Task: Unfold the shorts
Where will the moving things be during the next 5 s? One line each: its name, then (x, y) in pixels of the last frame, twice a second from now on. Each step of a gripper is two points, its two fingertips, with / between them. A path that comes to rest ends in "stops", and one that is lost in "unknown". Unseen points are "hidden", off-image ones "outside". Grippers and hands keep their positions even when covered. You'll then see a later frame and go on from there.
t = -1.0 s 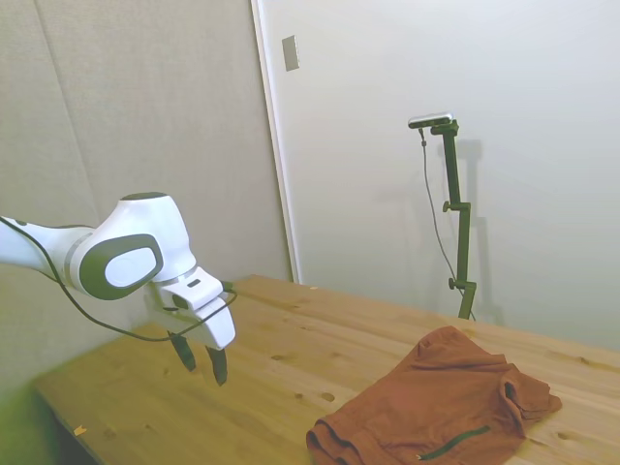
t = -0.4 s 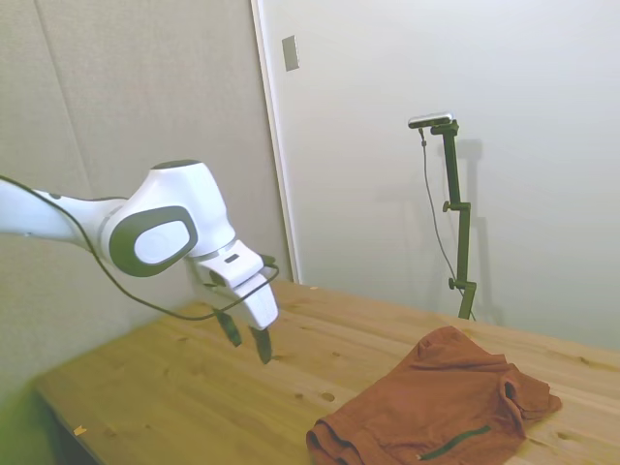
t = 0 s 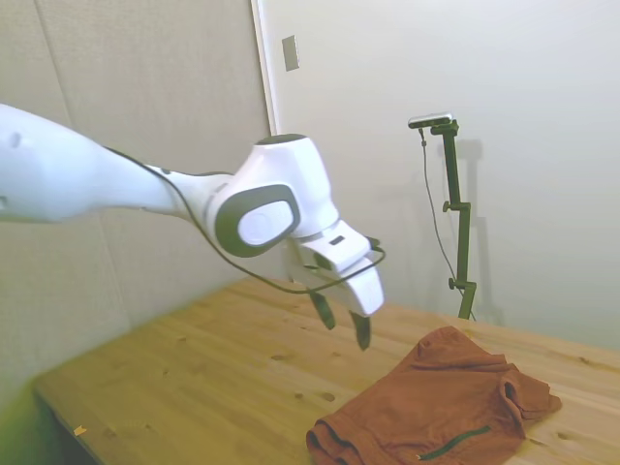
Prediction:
rust-brown shorts: (433, 408) (433, 408) (433, 408) (433, 408) (433, 408) (433, 408) (433, 408) (437, 400) (426, 391) (417, 389) (408, 386)
gripper: (374, 345)/(343, 325) (481, 369)/(446, 340) (524, 395)/(492, 360) (522, 403)/(493, 367) (518, 409)/(497, 382) (513, 406)/(504, 393) (510, 396)/(509, 396) (472, 331)/(472, 331) (374, 290)/(374, 290) (316, 287)/(316, 287) (308, 296)/(307, 296)

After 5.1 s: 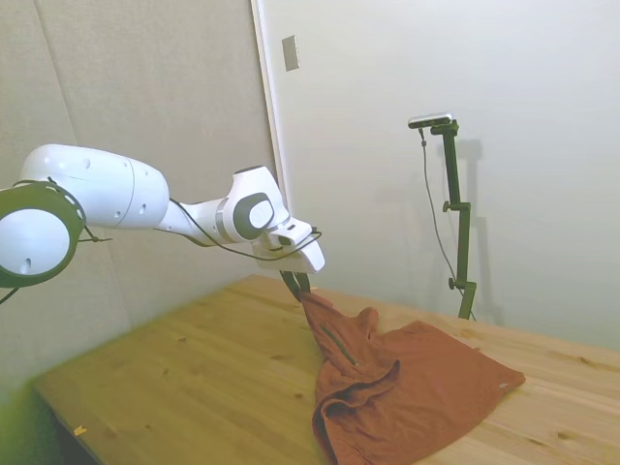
rust-brown shorts: (406, 386) (406, 387) (406, 387) (406, 387) (406, 387) (406, 387) (406, 386) (404, 385) (395, 385) (375, 388) (352, 394)
gripper: (307, 298)/(303, 297) (320, 286)/(306, 284) (384, 324)/(350, 317) (418, 352)/(379, 348) (411, 363)/(373, 358) (407, 367)/(375, 363) (399, 365)/(382, 362) (383, 354)/(381, 353) (331, 335)/(331, 335) (249, 361)/(249, 361) (207, 405)/(207, 405)

